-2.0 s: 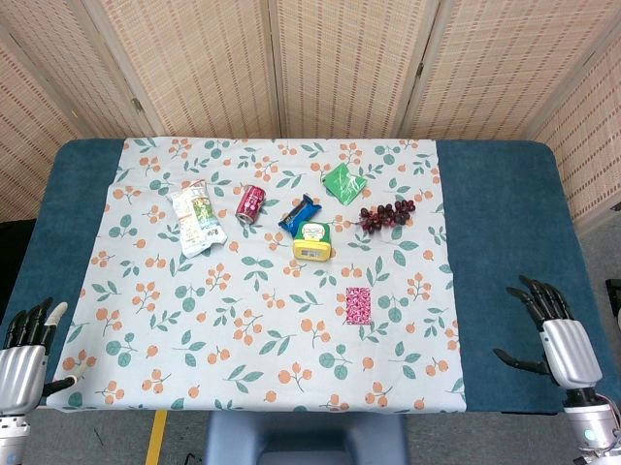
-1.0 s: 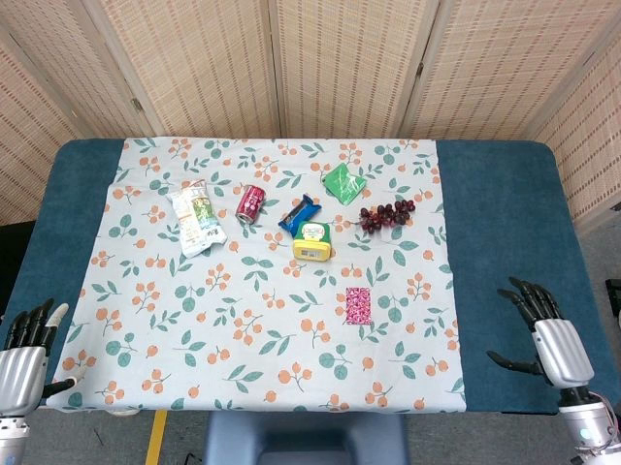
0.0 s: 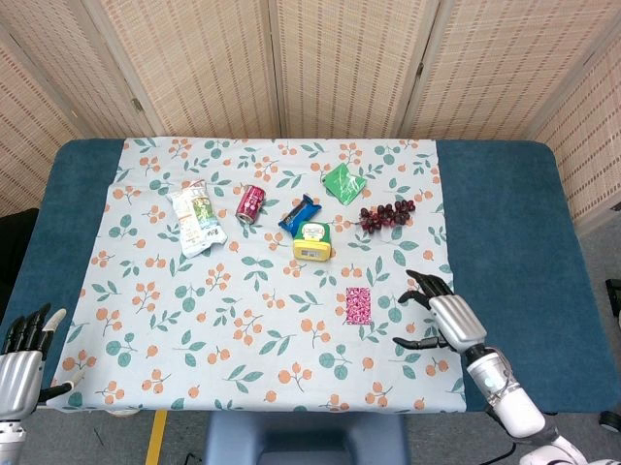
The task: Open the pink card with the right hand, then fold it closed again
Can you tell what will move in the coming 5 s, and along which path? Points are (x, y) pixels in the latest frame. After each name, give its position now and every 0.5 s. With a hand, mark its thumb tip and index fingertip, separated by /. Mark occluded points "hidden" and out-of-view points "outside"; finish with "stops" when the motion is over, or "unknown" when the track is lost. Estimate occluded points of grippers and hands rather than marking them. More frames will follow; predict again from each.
pink patterned card: (358, 305) (358, 305) (358, 305) (359, 305) (365, 305) (383, 305) (406, 304) hidden (406, 304) stops
right robot hand: (393, 339)/(399, 301) (369, 339)/(377, 304) (355, 338)/(364, 305) (347, 335)/(356, 304) (351, 335)/(361, 304) (369, 334)/(380, 304) (386, 333)/(398, 304) (359, 334)/(370, 303) stops

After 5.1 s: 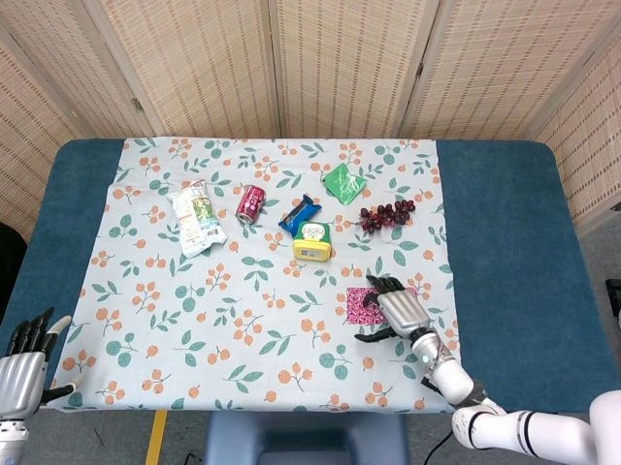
right robot hand: (354, 336)/(365, 305) (366, 332)/(377, 303) (376, 331)/(389, 302) (384, 329)/(398, 302) (395, 328)/(409, 302) (387, 328)/(398, 297) (371, 328)/(379, 292) (359, 330)/(364, 289) (357, 329)/(359, 287) stops

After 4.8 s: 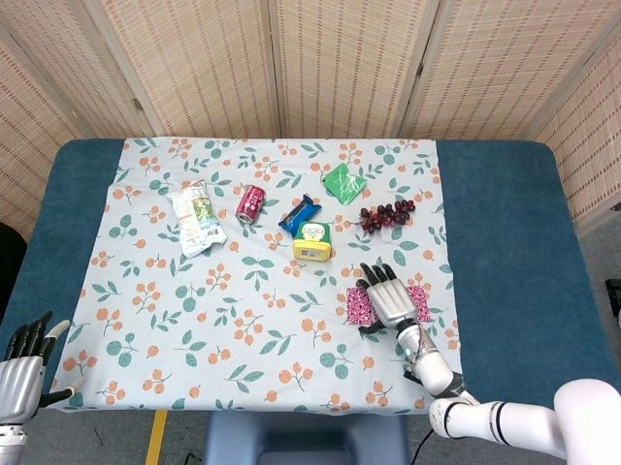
pink patterned card: (359, 305) (361, 308) (374, 304) (407, 305) (415, 305) (415, 305) (415, 305) (415, 305) (415, 305) hidden hidden
right robot hand: (359, 328)/(358, 286) (361, 328)/(361, 290) (376, 326)/(372, 286) (405, 325)/(401, 285) (417, 325)/(413, 286) (416, 325)/(412, 286) (417, 325)/(412, 284) (410, 327)/(405, 285) (393, 328)/(387, 285) (386, 327)/(379, 284) (384, 325)/(377, 283)

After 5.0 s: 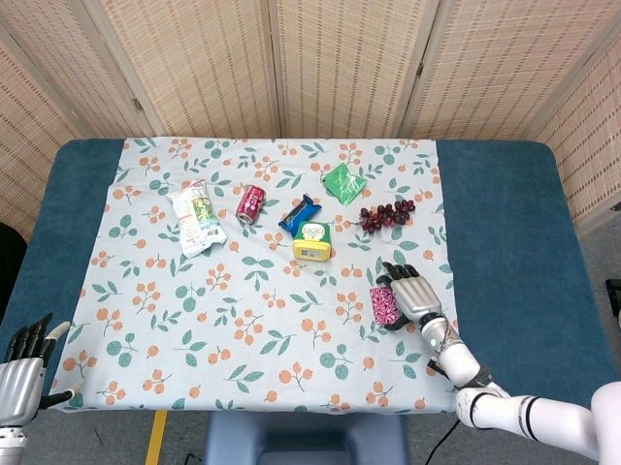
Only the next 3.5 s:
pink patterned card: (384, 305) (386, 306) (392, 304) (407, 304) (414, 304) stops
right robot hand: (384, 325)/(377, 283) (384, 325)/(381, 287) (390, 323)/(387, 285) (407, 323)/(405, 286) (413, 324)/(412, 287) (412, 325)/(410, 286) (418, 324)/(414, 282) (439, 317)/(435, 270)

